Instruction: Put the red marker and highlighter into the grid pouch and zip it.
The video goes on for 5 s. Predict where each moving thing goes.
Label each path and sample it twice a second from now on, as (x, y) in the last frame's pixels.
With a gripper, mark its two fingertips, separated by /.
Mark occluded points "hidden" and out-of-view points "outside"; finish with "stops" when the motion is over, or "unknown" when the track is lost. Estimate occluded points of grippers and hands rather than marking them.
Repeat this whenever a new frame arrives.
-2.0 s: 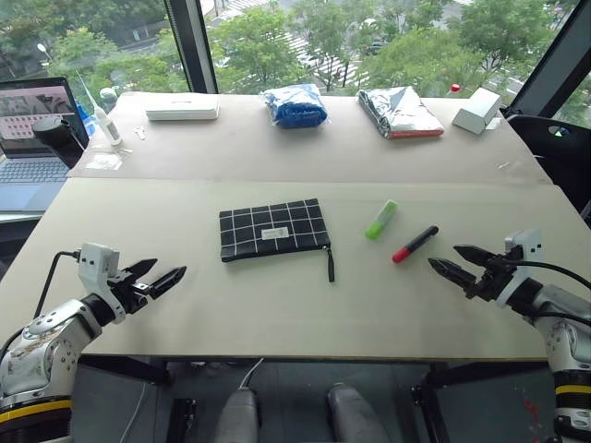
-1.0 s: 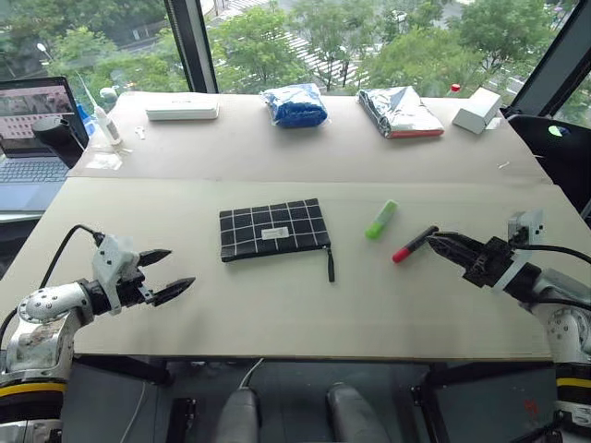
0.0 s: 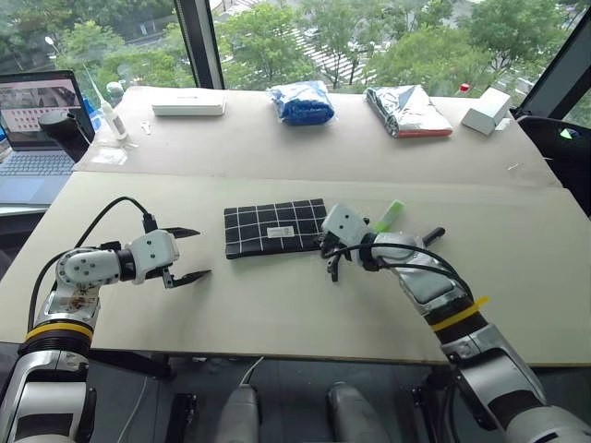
black grid pouch: (277, 229) (279, 228) (281, 226) (281, 226) (281, 230) (273, 220) (272, 210) (274, 211) (274, 211) (268, 201) (254, 175)
left gripper: (200, 233)/(211, 270) (223, 225)/(229, 265) (236, 215)/(242, 254) (246, 242)/(248, 249) (243, 246)/(246, 252) (242, 243)/(245, 248) (244, 236)/(247, 241) (248, 240)/(251, 245) (248, 240)/(251, 245) (248, 236)/(251, 241) (250, 232)/(253, 237)
right gripper: (314, 240)/(321, 234) (314, 238)/(321, 233) (310, 244)/(319, 235) (313, 243)/(320, 235) (306, 231)/(314, 221) (335, 224)/(354, 205) (329, 241)/(350, 222) (321, 222)/(339, 215) (331, 218)/(334, 215) (301, 223)/(305, 219) (254, 231)/(258, 226)

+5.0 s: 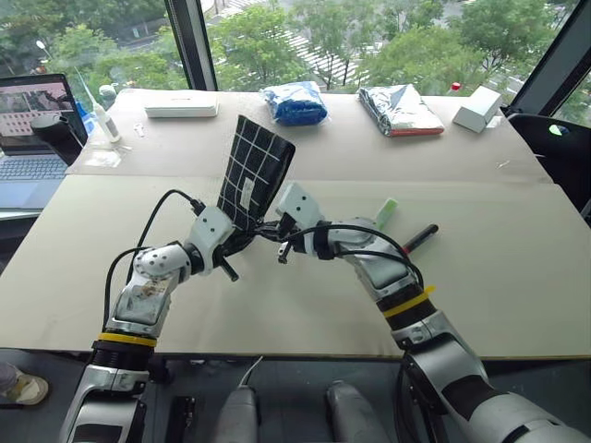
black grid pouch: (254, 175) (279, 208) (290, 212) (292, 213) (291, 212) (291, 211) (286, 210) (282, 209) (287, 212) (295, 218) (297, 219)
red and black marker: (415, 244) (415, 244) (415, 244) (415, 244) (415, 244) (415, 244) (415, 244) (418, 237) (399, 223) (369, 233) (362, 236)
left gripper: (250, 232)/(253, 237) (254, 236)/(257, 241) (262, 240)/(265, 244) (264, 241)/(267, 245) (265, 242)/(267, 246) (265, 243)/(268, 246) (261, 240)/(264, 244) (257, 237)/(260, 241) (257, 237)/(260, 242) (260, 239)/(262, 244) (262, 241)/(264, 246)
right gripper: (254, 231)/(258, 226) (295, 250)/(311, 226) (380, 217)/(409, 202) (402, 216)/(434, 211) (398, 230)/(431, 225) (394, 243)/(428, 238) (407, 247)/(422, 246) (413, 242)/(422, 241) (397, 227)/(405, 223) (373, 239)/(377, 229) (370, 242)/(373, 230)

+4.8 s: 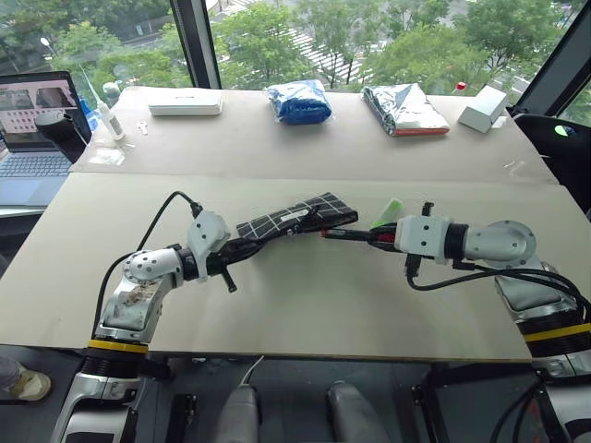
black grid pouch: (296, 218) (297, 221) (298, 224) (300, 227) (293, 228) (295, 226) (297, 224) (300, 226) stops
red and black marker: (359, 235) (367, 236) (374, 237) (352, 239) (298, 239) hidden hidden hidden hidden hidden hidden
right gripper: (367, 242)/(369, 230) (374, 243)/(378, 231) (381, 244)/(384, 232) (362, 246)/(365, 233) (305, 245)/(307, 234) (327, 242)/(333, 223) (349, 240)/(359, 212) (373, 225)/(396, 208) (378, 216)/(409, 211) (370, 225)/(395, 222) (373, 233)/(389, 229)

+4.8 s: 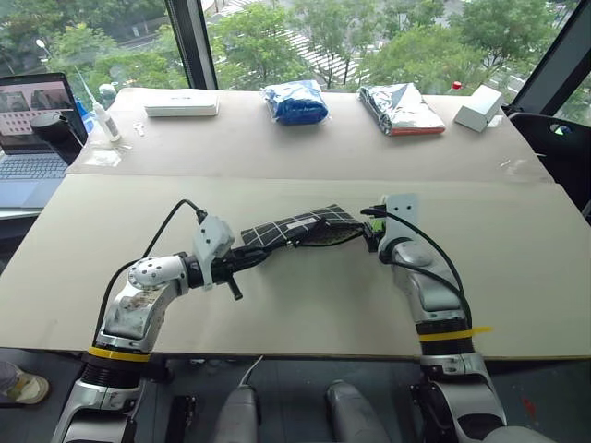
green highlighter: (381, 220) (385, 225) (388, 231) (374, 238) (355, 243) hidden hidden hidden hidden hidden hidden
right gripper: (368, 231)/(384, 229) (382, 237)/(395, 229) (397, 244)/(406, 229) (386, 251)/(392, 234) (368, 253)/(374, 236) (341, 253)/(346, 227) (308, 255)/(314, 216) (308, 245)/(314, 210) (308, 234)/(313, 213) (307, 222)/(313, 216) (305, 221)/(312, 216)

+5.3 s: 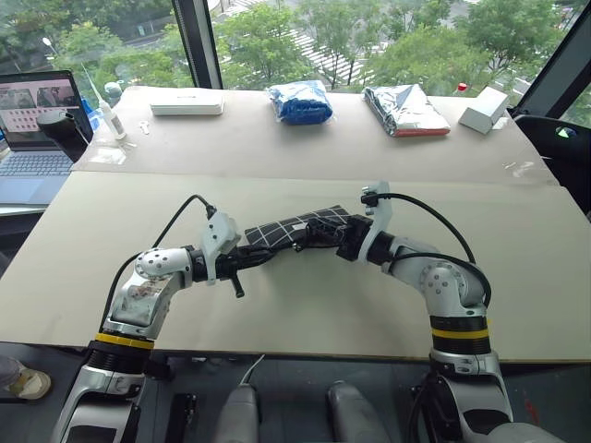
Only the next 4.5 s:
black grid pouch: (306, 230) (304, 228) (304, 228) (304, 227) (304, 227) (304, 225) (306, 226) (309, 229) (322, 243) (324, 247)
left gripper: (274, 249)/(276, 254) (274, 249)/(276, 254) (274, 249)/(276, 254) (275, 249)/(277, 254) (275, 249)/(277, 254) (276, 248)/(278, 253) (276, 247)/(278, 252) (276, 246)/(278, 251) (284, 258)/(286, 263) (285, 251)/(289, 282)
right gripper: (307, 224)/(312, 219) (310, 207)/(318, 203) (305, 215)/(313, 211) (296, 229)/(304, 224) (300, 230)/(304, 226) (358, 214)/(361, 211) (382, 217)/(388, 215) (405, 231)/(415, 228) (412, 281)/(417, 274) (414, 281)/(419, 273)

